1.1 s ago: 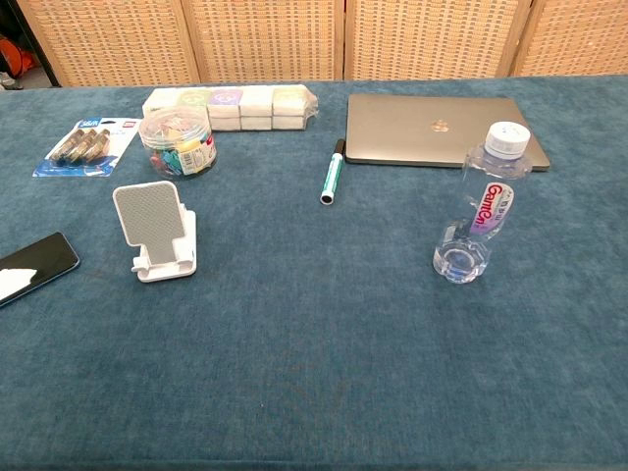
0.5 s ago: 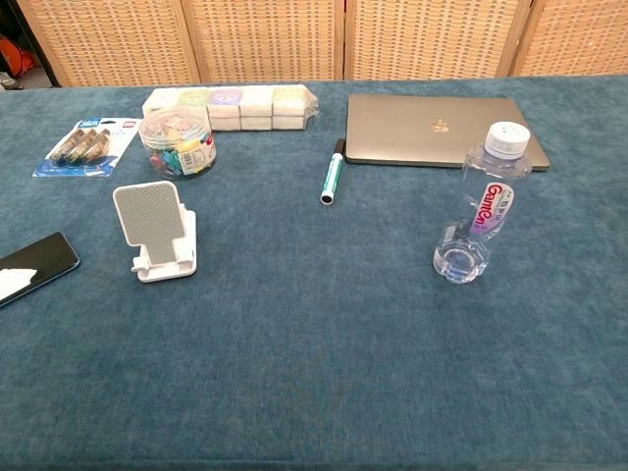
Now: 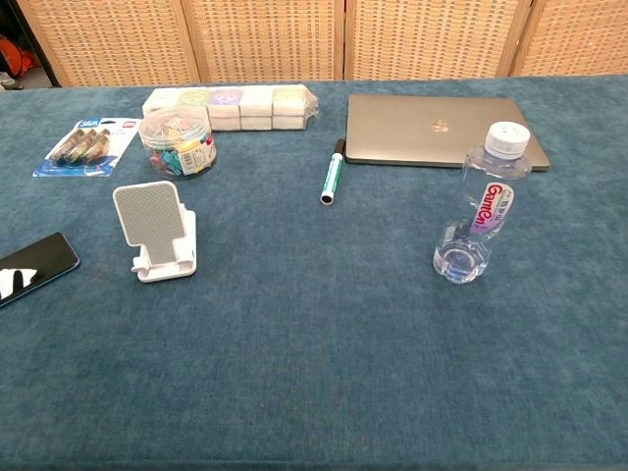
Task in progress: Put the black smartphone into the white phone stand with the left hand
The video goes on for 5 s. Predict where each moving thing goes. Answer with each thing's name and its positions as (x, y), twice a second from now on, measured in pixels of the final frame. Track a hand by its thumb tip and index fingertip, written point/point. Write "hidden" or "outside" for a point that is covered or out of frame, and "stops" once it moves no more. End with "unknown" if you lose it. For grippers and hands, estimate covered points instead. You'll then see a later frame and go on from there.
black smartphone: (20, 271) (20, 271) (20, 271) (16, 267) (9, 257) (8, 254) (8, 254) (8, 254) (9, 256) (5, 247) (1, 212)
left five-fingered robot hand: outside (15, 297)/(0, 240) (15, 307)/(0, 244) outside outside outside outside (2, 287)/(5, 232) (1, 285)/(1, 234) outside outside

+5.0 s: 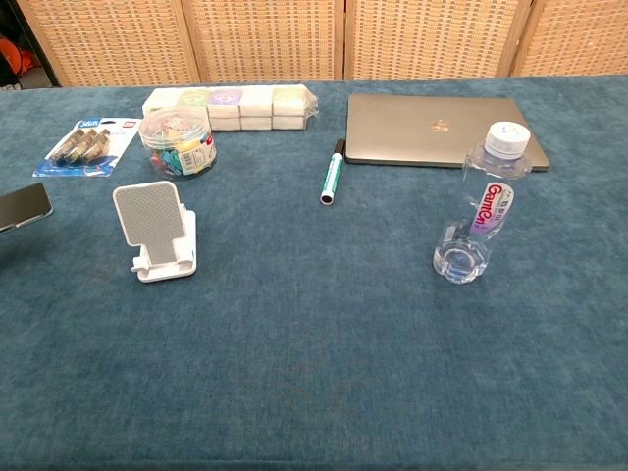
black smartphone: (1, 212) (0, 95) (10, 77) (81, 117) (112, 149) (121, 166) (130, 177) (140, 188) (136, 186) (124, 191) (124, 191)
left five-fingered robot hand: outside outside outside (39, 129)/(94, 73) (76, 155)/(139, 129) (90, 176)/(154, 164) (100, 191)/(165, 186) (110, 202)/(173, 199) (106, 201)/(175, 198) (93, 199)/(213, 192) (77, 187)/(209, 161)

